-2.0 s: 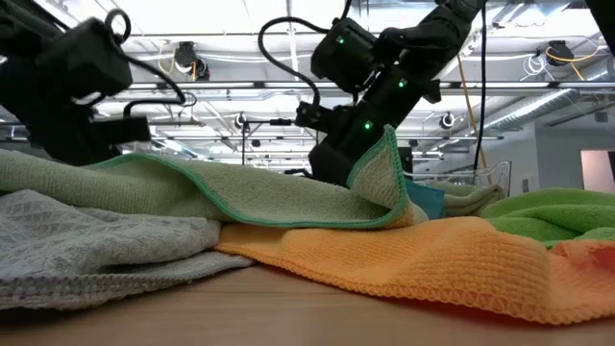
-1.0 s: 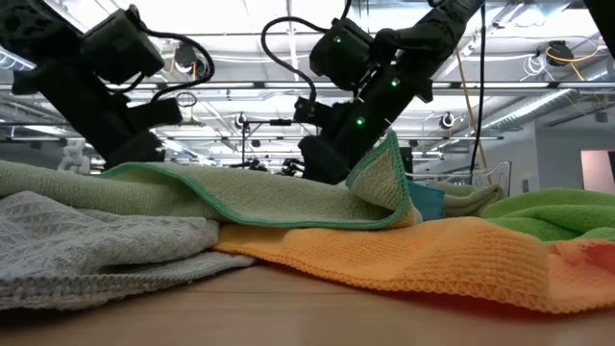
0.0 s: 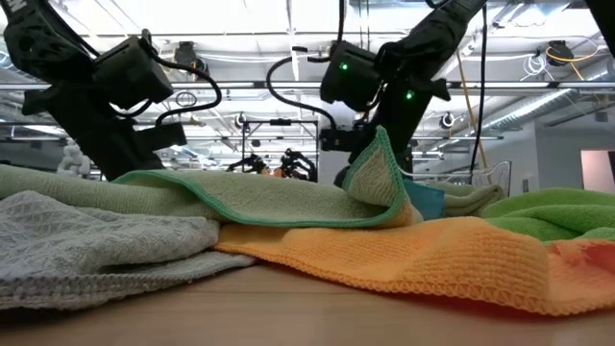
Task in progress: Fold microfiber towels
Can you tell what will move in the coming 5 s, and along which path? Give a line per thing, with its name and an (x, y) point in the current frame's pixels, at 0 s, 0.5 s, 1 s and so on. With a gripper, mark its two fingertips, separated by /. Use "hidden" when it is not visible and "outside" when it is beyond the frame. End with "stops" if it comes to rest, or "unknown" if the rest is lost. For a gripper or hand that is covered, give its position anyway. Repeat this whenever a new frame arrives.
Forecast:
robot's left gripper: (160, 231)/(164, 240) (164, 213)/(166, 218) (156, 202)/(160, 207) (145, 212)/(147, 216) (143, 213)/(147, 217) (176, 196)/(179, 194) (209, 156)/(216, 146) (269, 155)/(281, 147) (337, 152)/(348, 149) (353, 111)/(336, 127) (391, 163)/(373, 187)
robot's right gripper: (348, 220)/(354, 212) (348, 187)/(356, 185) (318, 189)/(336, 192) (330, 194)/(332, 197) (335, 199)/(332, 200) (339, 204)/(330, 199) (351, 215)/(338, 209) (364, 214)/(362, 213) (389, 210)/(382, 208) (413, 174)/(408, 173) (417, 148)/(415, 148)

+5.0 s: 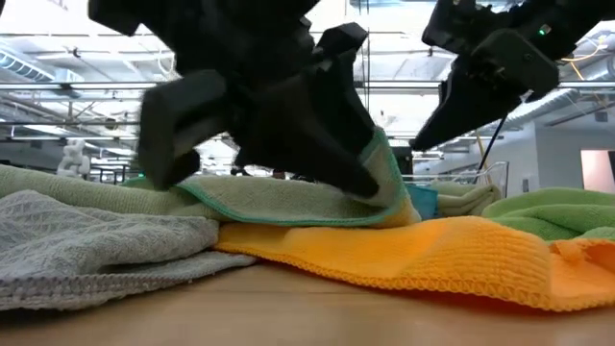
pale green microfiber towel: (215, 197) (245, 171) (227, 167) (223, 166) (231, 171) (238, 172) (246, 174) (257, 182) (271, 189) (291, 192) (303, 192)
robot's left gripper: (391, 163)/(373, 187) (323, 73)/(321, 73) (254, 88)/(254, 88) (279, 48)/(279, 48) (319, 69)/(319, 69) (337, 50)/(336, 50) (323, 57)/(321, 56) (77, 131)/(52, 129) outside (149, 153)/(143, 152) (246, 140)/(243, 127)
robot's right gripper: (417, 148)/(415, 148) (372, 137)/(372, 137) (340, 149)/(339, 152) (314, 107)/(314, 122) (301, 28)/(316, 68) (290, 52)/(308, 85) (303, 90)/(305, 92) (330, 107)/(330, 108) (375, 143)/(374, 145) (429, 168)/(423, 174) (572, 88)/(504, 106)

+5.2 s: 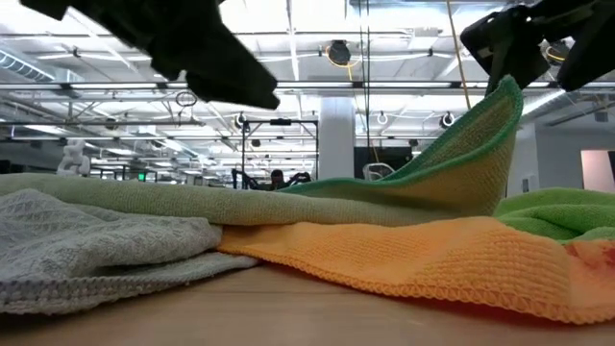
pale green microfiber towel: (306, 192) (306, 194) (272, 169) (245, 149) (247, 148) (242, 153) (243, 158) (247, 164) (255, 163) (263, 165) (258, 171)
robot's left gripper: (280, 107)/(276, 91) (316, 193)/(314, 204) (331, 147)/(331, 147) (310, 16)/(310, 15) (297, 40)/(296, 39) (301, 46)/(300, 46) (306, 46)/(306, 45) (306, 51)/(306, 51) (281, 75)/(280, 74) (282, 82)/(282, 81) (288, 92)/(288, 92)
robot's right gripper: (563, 81)/(497, 98) (539, 55)/(477, 75) (513, 53)/(452, 75) (427, 37)/(378, 30) (327, 71)/(305, 47) (302, 72)/(284, 57) (284, 57)/(274, 50) (238, 123)/(235, 115) (293, 71)/(293, 71) (369, 113)/(363, 111) (330, 155)/(311, 126)

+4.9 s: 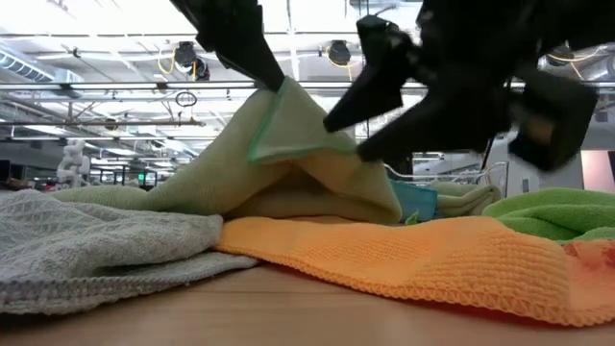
pale green microfiber towel: (259, 171) (252, 173) (250, 173) (290, 165) (339, 164) (371, 163) (373, 166) (369, 166) (348, 153) (338, 153) (359, 176)
robot's left gripper: (287, 92)/(287, 91) (288, 93)/(288, 93) (287, 94)/(287, 94) (267, 91)/(264, 83) (185, 105)/(169, 96) (254, 129)/(246, 128) (273, 155)/(262, 158) (283, 196)/(271, 199) (261, 98)/(261, 98) (245, 101)/(245, 101) (232, 92)/(210, 57)
robot's right gripper: (355, 152)/(328, 127) (260, 170)/(257, 138) (252, 166)/(252, 164) (298, 66)/(298, 66) (470, 20)/(470, 20) (460, 35)/(460, 35) (447, 48)/(447, 48) (450, 47)/(449, 47) (434, 12)/(434, 12) (423, 31)/(423, 31) (416, 43)/(416, 43)

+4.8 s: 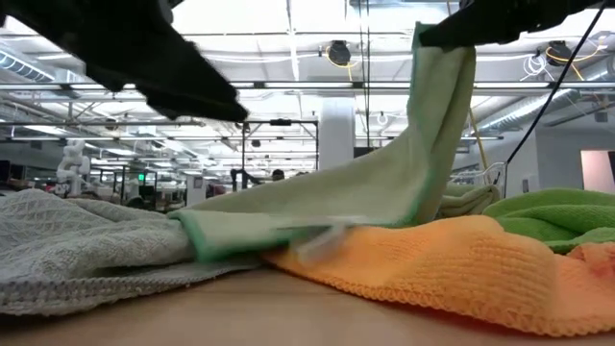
pale green microfiber towel: (357, 177) (362, 175) (366, 173) (358, 167) (305, 144) (284, 124) (273, 128) (261, 133) (238, 156) (237, 178) (235, 196)
robot's left gripper: (250, 118)/(240, 102) (222, 131)/(182, 118) (262, 221)/(250, 261) (261, 171)/(258, 187) (247, 53)/(247, 54) (208, 20)/(208, 20) outside (130, 31)/(129, 29) (82, 54)/(79, 51) (80, 110)/(21, 65) (175, 141)/(183, 122)
robot's right gripper: (418, 39)/(418, 39) (411, 49)/(411, 49) (411, 49)/(411, 49) (412, 53)/(412, 53) (391, 29)/(391, 29) outside (353, 18)/(353, 18) (395, 75)/(395, 75) (437, 143)/(435, 145) (441, 173)/(432, 181) (389, 154)/(393, 156)

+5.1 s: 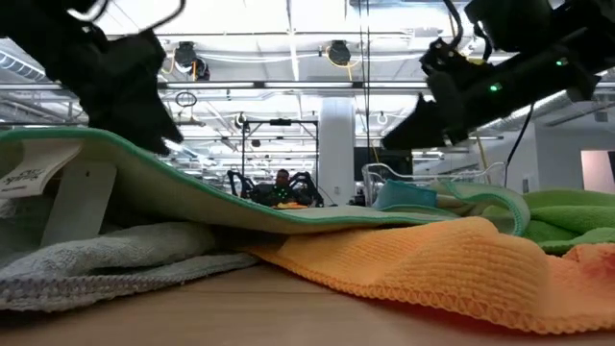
robot's left gripper: (171, 153)/(183, 141) (143, 194)/(171, 180) (113, 214)/(154, 203) (123, 231)/(141, 228) (177, 184)/(177, 184) (198, 159)/(198, 158) (211, 136)/(211, 136) (214, 132)/(214, 132) (213, 132)/(213, 132) (200, 140)/(200, 140) (199, 132)/(199, 132)
robot's right gripper: (381, 146)/(386, 148) (335, 144)/(343, 147) (344, 64)/(347, 79) (360, 99)/(365, 109) (351, 178)/(352, 182) (363, 219)/(363, 219) (396, 215)/(396, 215) (384, 185)/(384, 185) (379, 226)/(379, 226) (379, 219)/(379, 219) (397, 170)/(397, 170)

